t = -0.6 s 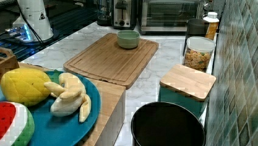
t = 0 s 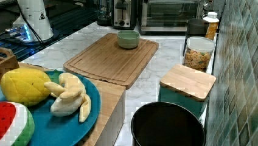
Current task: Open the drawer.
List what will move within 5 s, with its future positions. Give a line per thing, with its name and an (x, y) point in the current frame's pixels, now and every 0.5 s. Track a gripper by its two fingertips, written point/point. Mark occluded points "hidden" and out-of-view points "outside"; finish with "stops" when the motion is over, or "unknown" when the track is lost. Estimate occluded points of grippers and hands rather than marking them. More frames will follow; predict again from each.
black robot gripper: outside outside (68, 38)/(91, 33) (69, 44)/(90, 39) (70, 52)/(90, 46) (70, 60)/(89, 53) (69, 70)/(87, 64) (67, 77)/(86, 72) (64, 78)/(84, 73) (62, 78)/(83, 74) (66, 74)/(86, 70)

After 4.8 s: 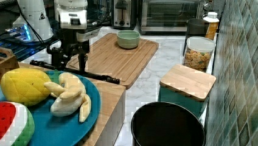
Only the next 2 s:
wooden drawer: (58, 95) (68, 83) (78, 70) (82, 65) (82, 65)
black robot gripper: (60, 78)/(82, 75) (74, 67)/(92, 64) (88, 56)/(102, 52) (94, 52)/(107, 48) (94, 51)/(107, 47)

